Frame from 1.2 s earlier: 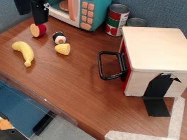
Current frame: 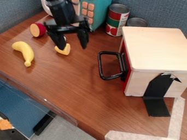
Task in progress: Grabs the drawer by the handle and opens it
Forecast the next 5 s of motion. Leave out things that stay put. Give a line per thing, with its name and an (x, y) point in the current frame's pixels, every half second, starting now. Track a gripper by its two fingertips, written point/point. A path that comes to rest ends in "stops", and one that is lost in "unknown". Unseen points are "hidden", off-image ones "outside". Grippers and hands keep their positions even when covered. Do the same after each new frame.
wooden drawer with red front and black handle: (143, 64) (143, 64) (143, 64) (143, 64) (143, 64) (141, 64) (129, 64) (118, 64) (110, 64) (105, 64) (101, 64)
black robot gripper: (62, 49)/(84, 48) (73, 59)/(96, 58) (85, 69)/(108, 67) (91, 76)/(111, 73) (95, 78)/(108, 76) (97, 78)/(102, 77) (84, 77)/(89, 76) (73, 76)/(78, 76) (65, 77)/(71, 76) (61, 77)/(66, 76) (54, 78)/(63, 77)

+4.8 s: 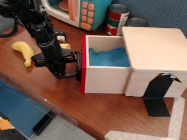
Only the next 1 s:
black robot gripper: (57, 77)/(62, 76) (51, 79)/(64, 78) (45, 70)/(68, 73)

